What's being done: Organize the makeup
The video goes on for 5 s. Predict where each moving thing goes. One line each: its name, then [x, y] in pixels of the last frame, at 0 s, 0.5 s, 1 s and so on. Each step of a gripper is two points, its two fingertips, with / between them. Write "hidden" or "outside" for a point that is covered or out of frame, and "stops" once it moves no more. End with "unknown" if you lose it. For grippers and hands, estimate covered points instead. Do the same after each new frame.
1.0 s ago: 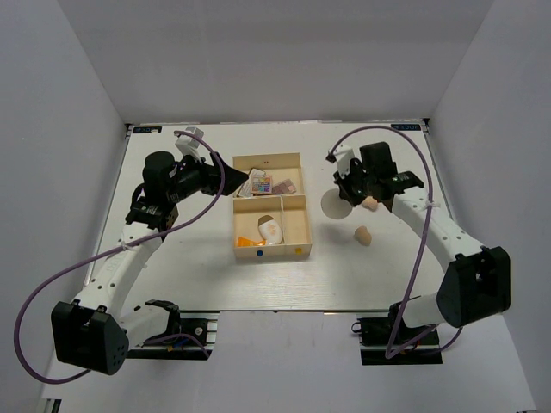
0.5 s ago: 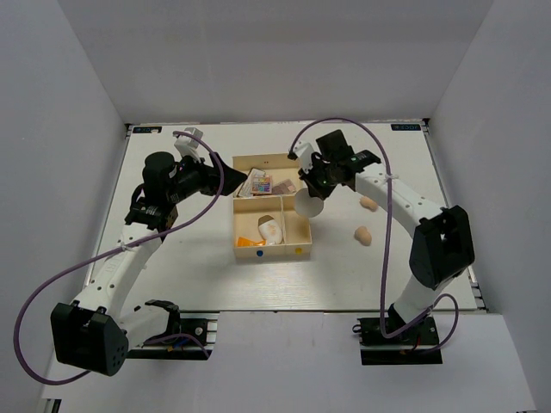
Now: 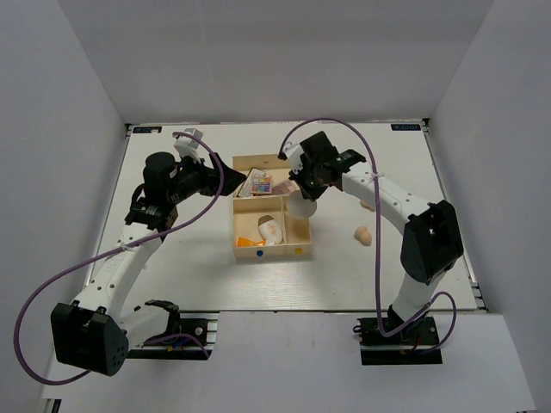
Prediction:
round white powder puff: [301, 205] [300, 206] [301, 216] stops
beige makeup sponge: [362, 235] [362, 235] [362, 235] [362, 235] [362, 235] [363, 235] [353, 231] [315, 217] [300, 225] [296, 237] [295, 239]
robot's right gripper: [305, 196]/[305, 196] [304, 198]/[306, 196] [299, 204]/[307, 196] [341, 213]/[348, 208] [351, 226]/[364, 217] [357, 231]/[363, 226] [353, 228]/[353, 228] [309, 208]/[309, 208] [291, 223]/[295, 213] [317, 200]/[327, 190] [354, 200]/[366, 192]

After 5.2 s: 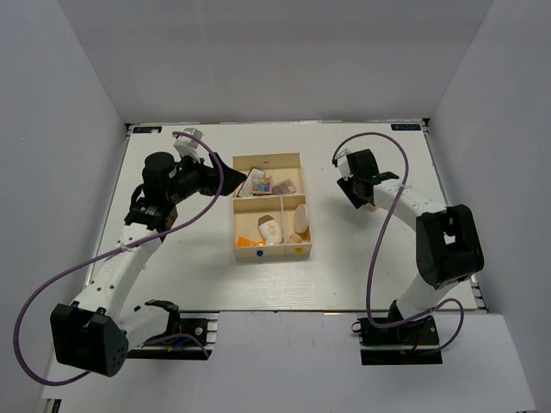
beige makeup sponge: [368, 203] [368, 203] [370, 204] [369, 203] [369, 203] [359, 196] [337, 196] [304, 217] [296, 230] [298, 238] [297, 238]
robot's right gripper: [359, 200]/[371, 192] [367, 202]/[371, 199] [367, 197]/[367, 197] [347, 188]/[356, 181] [361, 201]/[377, 189] [369, 201]/[371, 200] [329, 192]/[330, 191] [300, 217]/[301, 215] [294, 231]/[300, 218] [299, 221]/[307, 203] [326, 203]/[349, 186]

